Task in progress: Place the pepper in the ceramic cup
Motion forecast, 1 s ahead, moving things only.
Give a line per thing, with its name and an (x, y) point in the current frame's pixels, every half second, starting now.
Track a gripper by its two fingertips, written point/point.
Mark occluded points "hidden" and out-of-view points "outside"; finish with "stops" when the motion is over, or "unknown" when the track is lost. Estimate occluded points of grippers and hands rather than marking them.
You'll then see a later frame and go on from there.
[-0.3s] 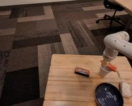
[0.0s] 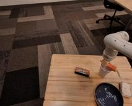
orange pepper: (110, 66) (108, 65) (107, 65)
robot's right gripper: (103, 66)/(104, 65) (99, 67)/(105, 60) (98, 68)/(106, 57)

